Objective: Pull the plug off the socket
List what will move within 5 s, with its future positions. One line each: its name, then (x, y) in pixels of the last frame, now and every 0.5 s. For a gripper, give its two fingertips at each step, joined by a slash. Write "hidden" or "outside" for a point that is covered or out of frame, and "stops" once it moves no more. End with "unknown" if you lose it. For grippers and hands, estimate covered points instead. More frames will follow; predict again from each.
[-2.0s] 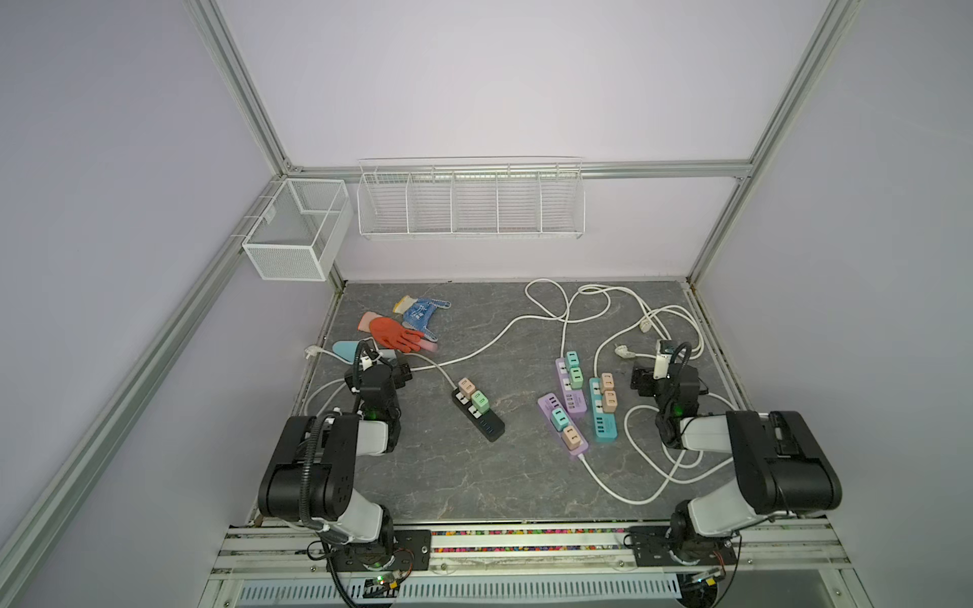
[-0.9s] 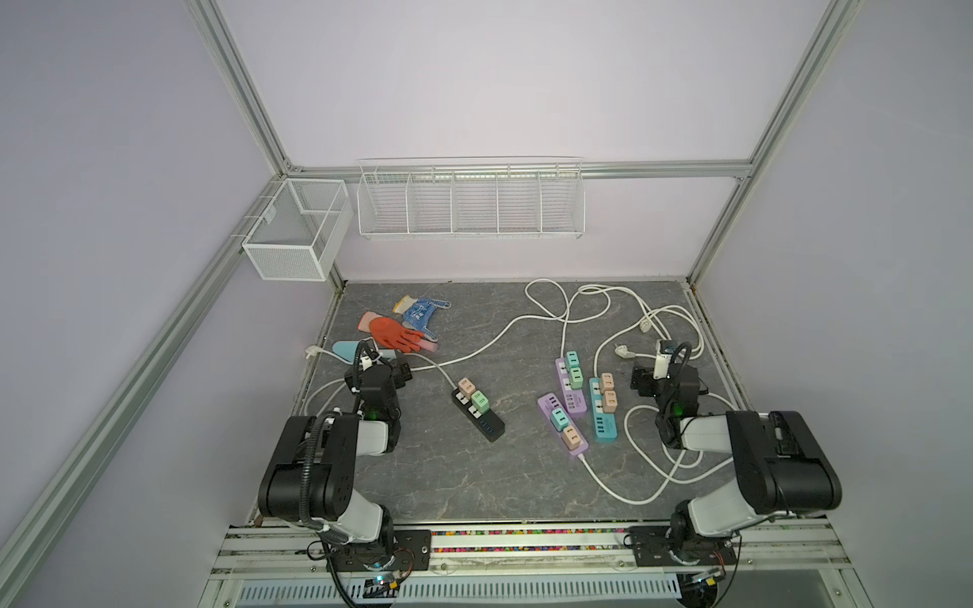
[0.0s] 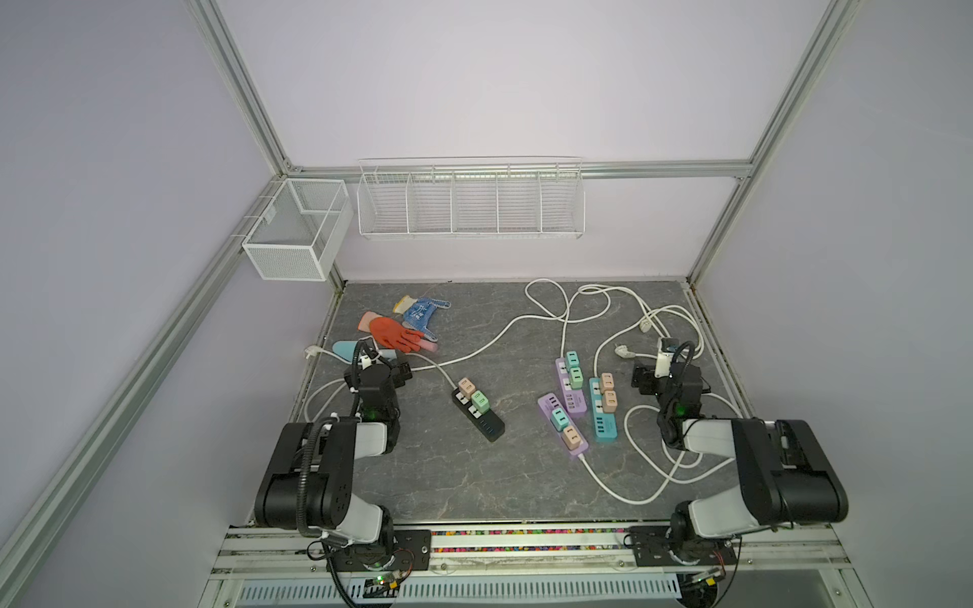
left gripper: (398, 362)/(409, 375) (388, 351)/(400, 369) (377, 364)/(391, 379) (388, 379)/(401, 397) (414, 394)/(425, 413) (437, 405)/(445, 423) (449, 409)/(457, 426) (455, 406)/(463, 422) stops
right gripper: (632, 386)/(635, 368) (640, 377)/(645, 357) (645, 365)/(653, 344) (612, 376)/(613, 355) (555, 397)/(550, 375) (516, 420)/(505, 397) (501, 423)/(488, 402) (487, 421)/(474, 402) (481, 419)/(468, 401) stops

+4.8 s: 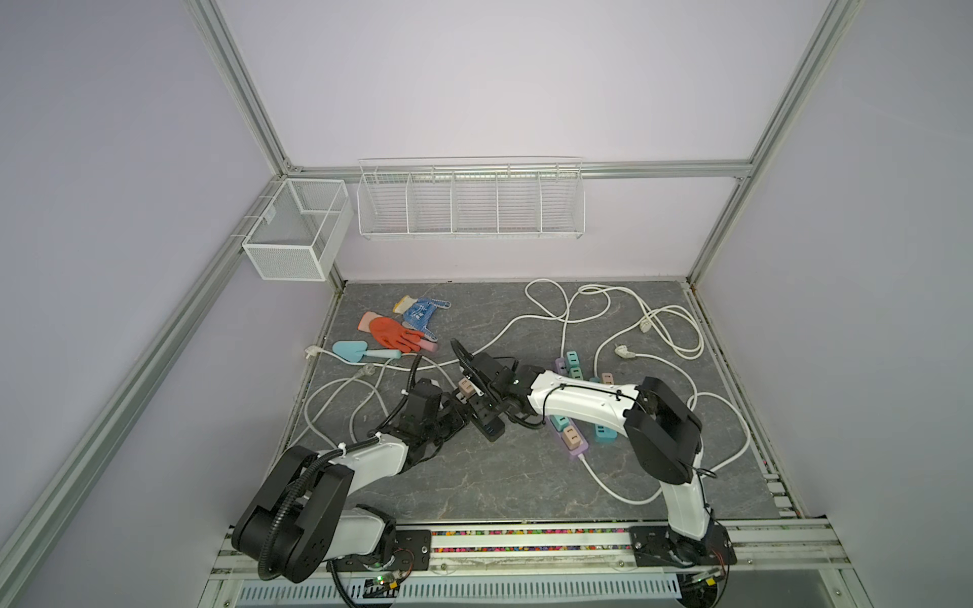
left gripper: (461, 404)/(468, 420) (461, 404)/(468, 420) (461, 404)/(469, 420) (461, 404)/(470, 420) (461, 404)/(470, 420) (461, 404)/(470, 420) (461, 404)/(469, 420) (458, 404)/(466, 421) (450, 401)/(456, 420) (441, 403)/(447, 423) (443, 402)/(449, 423)
right gripper: (482, 415)/(470, 400) (482, 413)/(471, 398) (483, 412)/(472, 397) (483, 410)/(473, 397) (483, 410)/(473, 397) (483, 410)/(473, 397) (495, 391)/(485, 376) (508, 378)/(499, 364) (508, 377)/(500, 363) (499, 380)/(491, 366) (499, 383)/(491, 370)

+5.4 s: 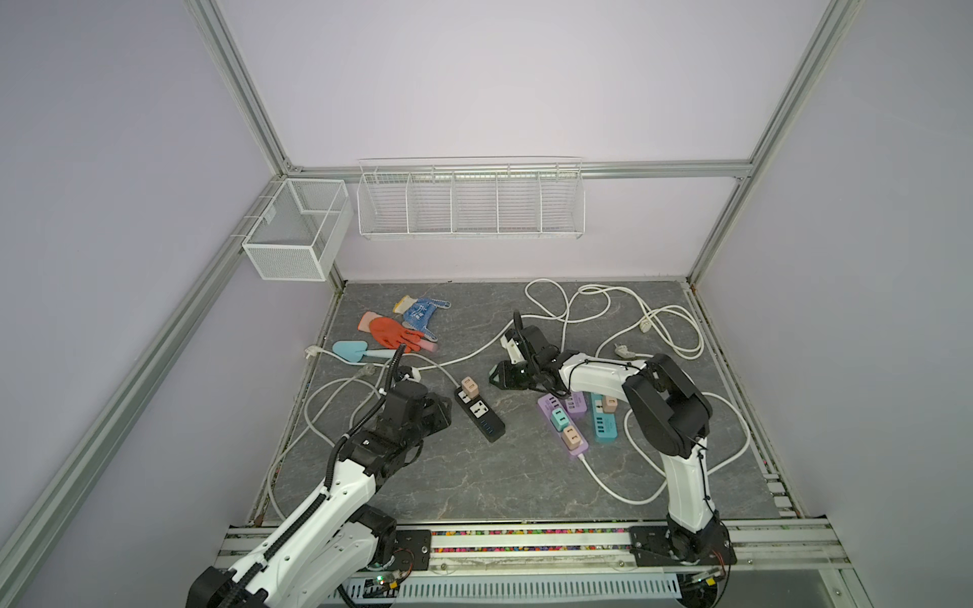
right gripper: (499, 386)/(491, 372) (499, 385)/(493, 367) (500, 384)/(493, 363) (488, 396)/(480, 375) (476, 401)/(467, 381) stops

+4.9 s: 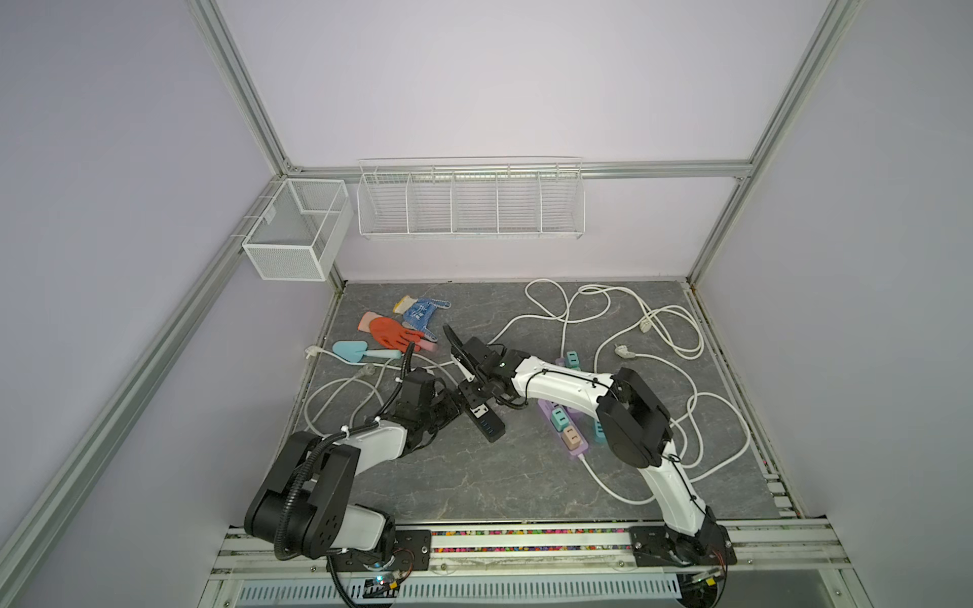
black power strip: (479, 412) (479, 412) (479, 412) (479, 412) (479, 412) (479, 412) (479, 412) (479, 412) (479, 412) (467, 420) (460, 424)
right gripper: (473, 397)/(462, 383) (473, 397)/(462, 383) (473, 397)/(462, 383) (472, 396)/(462, 382) (476, 394)/(466, 380) (490, 392)/(481, 376) (500, 400)/(491, 384) (497, 407)/(488, 392) (500, 414)/(491, 397) (487, 420)/(478, 403) (481, 422)/(471, 406)

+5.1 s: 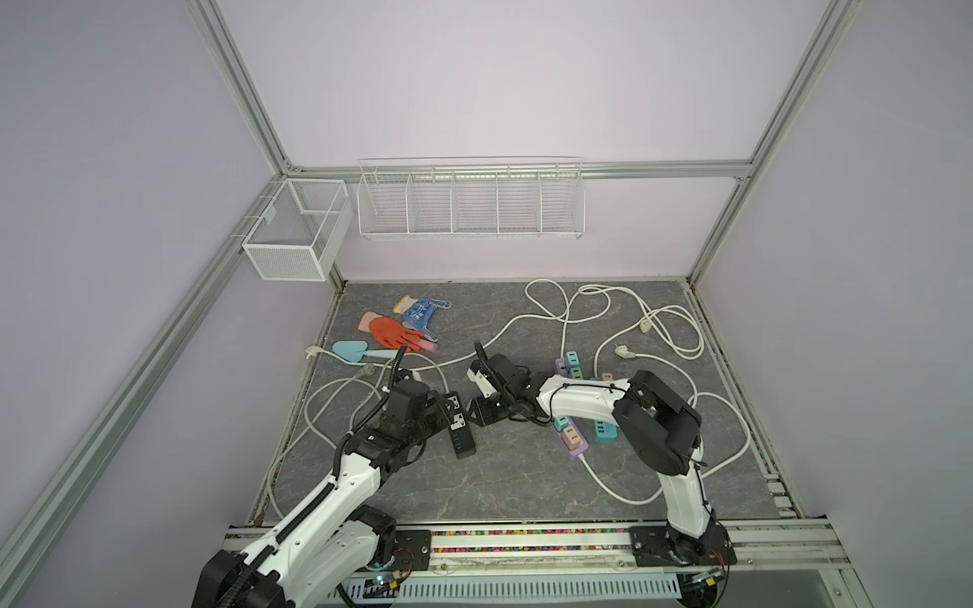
purple power strip with plugs: (562, 424) (562, 424) (562, 424) (562, 424) (562, 424) (562, 424) (562, 424) (557, 423) (532, 420) (512, 416) (512, 416)
left gripper: (442, 403)/(448, 421) (447, 395)/(453, 415) (454, 390)/(462, 411) (485, 394)/(488, 415) (511, 401)/(515, 423) (526, 403)/(531, 424) (527, 405)/(531, 426) (520, 407)/(524, 428) (502, 411)/(507, 432) (487, 412)/(492, 433) (491, 414)/(496, 434)
right gripper: (480, 423)/(470, 406) (482, 421)/(471, 401) (505, 415)/(493, 394) (544, 423)/(534, 398) (568, 439)/(557, 414) (572, 467)/(560, 443) (572, 479)/(560, 458) (562, 482)/(551, 460) (536, 479)/(525, 458) (522, 471)/(510, 450) (525, 463)/(513, 441)

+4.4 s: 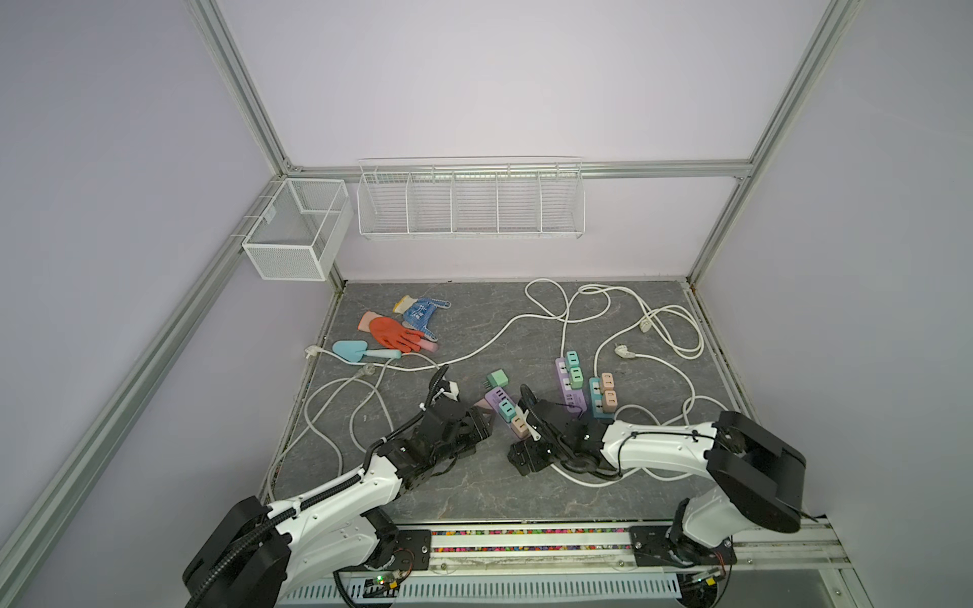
left gripper: (486, 412)/(491, 433) (491, 414)/(495, 434) (495, 415)/(499, 434) (492, 405)/(496, 424) (483, 381)/(486, 399) (491, 378)/(491, 396) (495, 379)/(493, 397) stops
right gripper: (521, 473)/(509, 451) (524, 465)/(512, 443) (527, 456)/(515, 434) (529, 450)/(516, 428) (527, 448)/(515, 427) stops

